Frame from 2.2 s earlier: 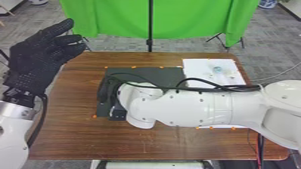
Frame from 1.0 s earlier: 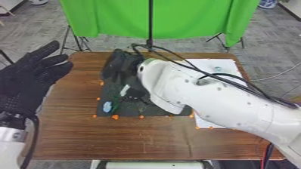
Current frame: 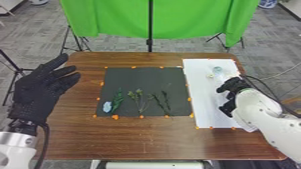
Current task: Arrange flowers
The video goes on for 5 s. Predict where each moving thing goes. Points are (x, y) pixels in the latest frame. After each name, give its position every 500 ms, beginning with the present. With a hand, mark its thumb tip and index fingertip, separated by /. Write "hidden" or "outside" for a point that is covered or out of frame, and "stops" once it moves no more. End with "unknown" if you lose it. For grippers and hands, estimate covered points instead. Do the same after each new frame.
pink flower: hidden hidden hidden hidden (120, 74) (124, 85) (127, 91) stops
left robot hand: (41, 66)/(66, 56) (41, 66)/(67, 57) (43, 62)/(68, 53) (49, 44)/(76, 34) (55, 25)/(84, 15) (61, 32)/(90, 20) (64, 37)/(93, 26) (62, 40)/(91, 29) (59, 44)/(88, 33) (56, 48)/(84, 38) (58, 48)/(86, 39)
right robot hand: (228, 97)/(218, 91) (229, 96)/(221, 93) (221, 94)/(216, 91) (177, 86)/(172, 83) (133, 77)/(127, 75) (127, 86)/(123, 84) (130, 89)/(122, 87) (131, 90)/(123, 86) (132, 91)/(126, 88) (134, 93)/(129, 89) (133, 93)/(129, 90)

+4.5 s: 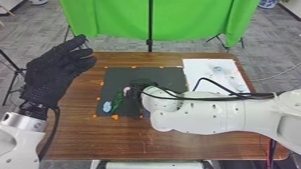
left robot hand: (56, 48)/(84, 38) (58, 48)/(86, 39) (60, 48)/(87, 39) (60, 48)/(88, 39) (60, 48)/(87, 38) (55, 49)/(84, 39) (49, 52)/(76, 42) (38, 64)/(63, 51) (38, 64)/(63, 52) (41, 63)/(66, 51) (43, 62)/(68, 52)
right robot hand: (134, 93)/(129, 89) (133, 93)/(129, 90) (133, 93)/(129, 90) (132, 92)/(126, 90) (131, 89)/(122, 86) (131, 87)/(120, 85) (135, 90)/(124, 86) (181, 74)/(171, 64) (228, 78)/(217, 70) (239, 84)/(230, 78) (241, 87)/(235, 84)

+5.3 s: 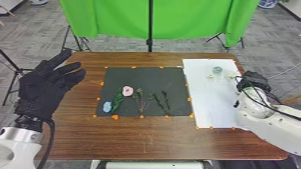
pale blue flower: (241, 88) (236, 83) (199, 75) (148, 66) (143, 77) (139, 88) (136, 93) stops
left robot hand: (45, 62)/(70, 52) (46, 62)/(72, 52) (46, 59)/(71, 49) (43, 55)/(70, 43) (44, 53)/(71, 42) (45, 52)/(73, 40) (47, 52)/(75, 41) (48, 53)/(75, 43) (45, 59)/(71, 48) (44, 63)/(69, 53) (45, 63)/(70, 53)
right robot hand: (243, 89)/(238, 87) (238, 86)/(233, 83) (203, 78)/(199, 75) (152, 69)/(149, 65) (147, 78)/(142, 75) (141, 88)/(136, 85) (139, 93)/(134, 90) (140, 93)/(133, 90) (151, 77)/(143, 73) (188, 72)/(178, 69) (212, 78)/(202, 78)

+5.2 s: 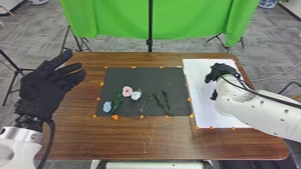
small white flower: hidden hidden hidden (167, 77) (153, 84) (145, 91) (147, 93) stops
left robot hand: (46, 62)/(71, 53) (48, 61)/(73, 52) (49, 63)/(74, 54) (44, 71)/(68, 62) (41, 74)/(66, 64) (43, 73)/(67, 63) (45, 73)/(70, 64) stops
right robot hand: (215, 80)/(206, 81) (213, 82)/(207, 83) (208, 84)/(204, 83) (186, 82)/(182, 80) (159, 86)/(155, 83) (151, 93)/(147, 90) (152, 94)/(146, 90) (154, 92)/(147, 86) (182, 86)/(175, 80) (226, 79)/(220, 73) (242, 79)/(236, 77)

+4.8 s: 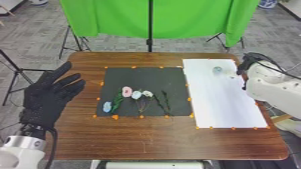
large white flower: (230, 74) (230, 74) (227, 78) (208, 74) (170, 77) (154, 84) (154, 88) stops
left robot hand: (46, 74)/(70, 64) (50, 72)/(73, 64) (51, 73)/(74, 64) (50, 73)/(73, 65) (51, 71)/(73, 62) (52, 69)/(74, 60) (53, 68)/(76, 59) (55, 68)/(78, 59) (54, 70)/(77, 61) (52, 70)/(75, 62) (51, 71)/(75, 62)
right robot hand: (245, 77)/(238, 73) (239, 80)/(233, 82) (237, 83)/(232, 83) (218, 79)/(214, 78) (182, 82)/(177, 80) (164, 88)/(160, 85) (164, 90)/(159, 87) (165, 90)/(159, 84) (173, 83)/(167, 78) (203, 74)/(195, 73) (221, 73)/(213, 75)

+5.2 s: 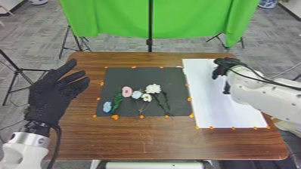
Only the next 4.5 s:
teal flower: hidden hidden hidden (177, 76) (172, 85) (169, 92) (168, 94) (166, 95) stops
left robot hand: (52, 71)/(75, 62) (53, 71)/(76, 61) (55, 70)/(78, 62) (54, 70)/(77, 62) (54, 71)/(77, 62) (54, 71)/(77, 63) (55, 71)/(78, 63) (57, 71)/(79, 64) (56, 74)/(78, 66) (47, 85)/(68, 75)
right robot hand: (222, 75)/(214, 77) (222, 78)/(218, 82) (222, 83)/(218, 81) (193, 79)/(189, 77) (175, 87)/(171, 84) (172, 92)/(167, 89) (172, 93)/(167, 91) (172, 94)/(165, 90) (171, 92)/(162, 87) (173, 92)/(164, 83)

